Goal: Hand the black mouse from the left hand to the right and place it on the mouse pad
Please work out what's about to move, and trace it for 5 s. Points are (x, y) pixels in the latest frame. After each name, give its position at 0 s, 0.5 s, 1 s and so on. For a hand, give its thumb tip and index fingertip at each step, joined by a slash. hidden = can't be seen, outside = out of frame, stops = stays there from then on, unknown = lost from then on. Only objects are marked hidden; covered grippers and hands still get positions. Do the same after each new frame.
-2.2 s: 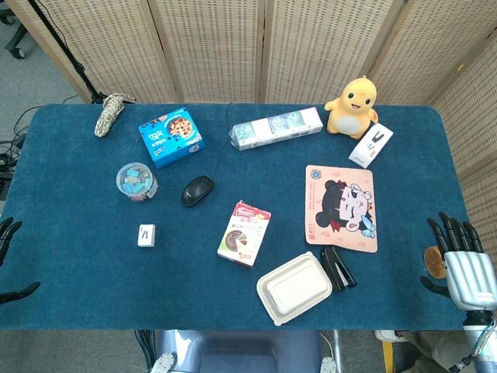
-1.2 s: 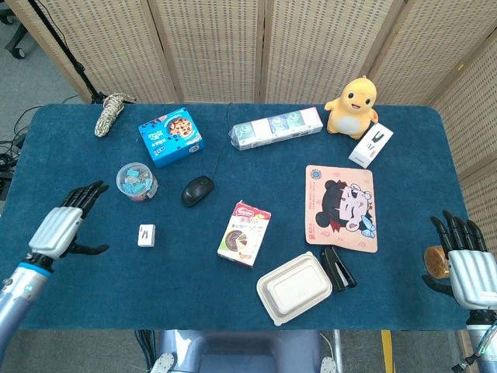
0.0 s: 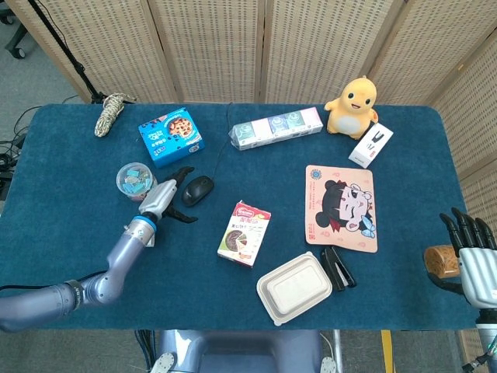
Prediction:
black wired mouse: (197, 190) (197, 190) (197, 190) (197, 190) (197, 191) (206, 192) (217, 196) (233, 213) (244, 219) stops
left robot hand: (197, 219)/(194, 169) (204, 216)/(197, 169) (205, 207)/(198, 166) (205, 203)/(198, 165) (204, 202)/(203, 173) (212, 203)/(211, 174) (223, 208)/(221, 178) (238, 225)/(237, 195) (250, 231)/(248, 199) (254, 236)/(248, 192) (242, 240)/(236, 188)
right robot hand: (428, 274)/(440, 214) (431, 271)/(443, 212) (433, 268)/(446, 209) (436, 266)/(451, 207) (436, 267)/(452, 207) (435, 267)/(450, 208) (433, 268)/(447, 209) (429, 270)/(442, 211) stops

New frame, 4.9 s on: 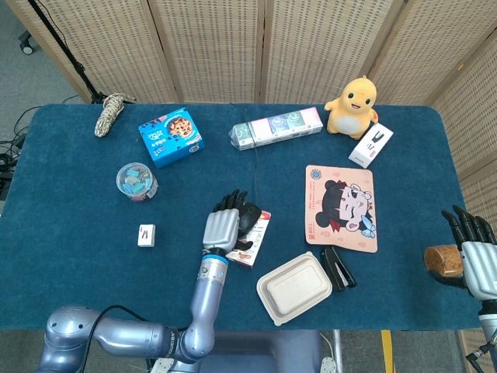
black wired mouse: (245, 220) (245, 220) (245, 220) (245, 220) (245, 220) (245, 220) (245, 220) (243, 221) (249, 216) (298, 204) (331, 200)
left robot hand: (252, 243)/(247, 192) (200, 226)/(194, 170) (123, 222)/(109, 164) (63, 236)/(38, 179) (37, 245)/(2, 192) (34, 245)/(0, 193) (32, 244)/(0, 192) (30, 242)/(0, 191) (30, 242)/(0, 190) (36, 245)/(8, 190) (42, 247)/(16, 190)
right robot hand: (429, 270)/(442, 211) (426, 270)/(435, 212) (397, 262)/(392, 205) (331, 256)/(306, 205) (268, 248)/(234, 207) (252, 236)/(223, 202) (252, 233)/(228, 204) (251, 234)/(229, 207) (257, 230)/(234, 202) (304, 219)/(283, 190) (337, 215)/(318, 187)

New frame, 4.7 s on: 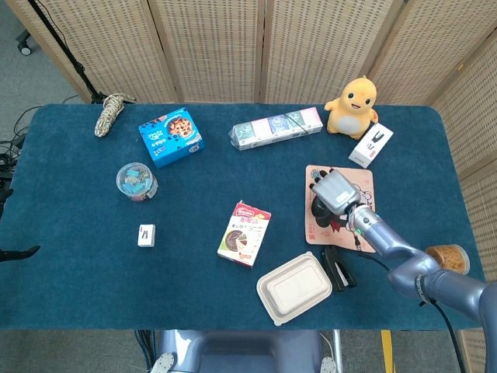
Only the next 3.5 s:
black wired mouse: (325, 199) (335, 200) (338, 201) (339, 200) (334, 194) stops
left robot hand: (40, 247)/(13, 190) (44, 246)/(19, 190) (44, 246)/(19, 190) (44, 246)/(18, 190) (42, 246)/(16, 190) (40, 249)/(13, 192) (36, 259)/(8, 202) (32, 270)/(2, 214)
right robot hand: (330, 215)/(311, 186) (342, 215)/(322, 188) (344, 216)/(324, 189) (346, 216)/(325, 189) (345, 214)/(321, 185) (354, 216)/(325, 177) (391, 231)/(377, 179) (419, 262)/(426, 207)

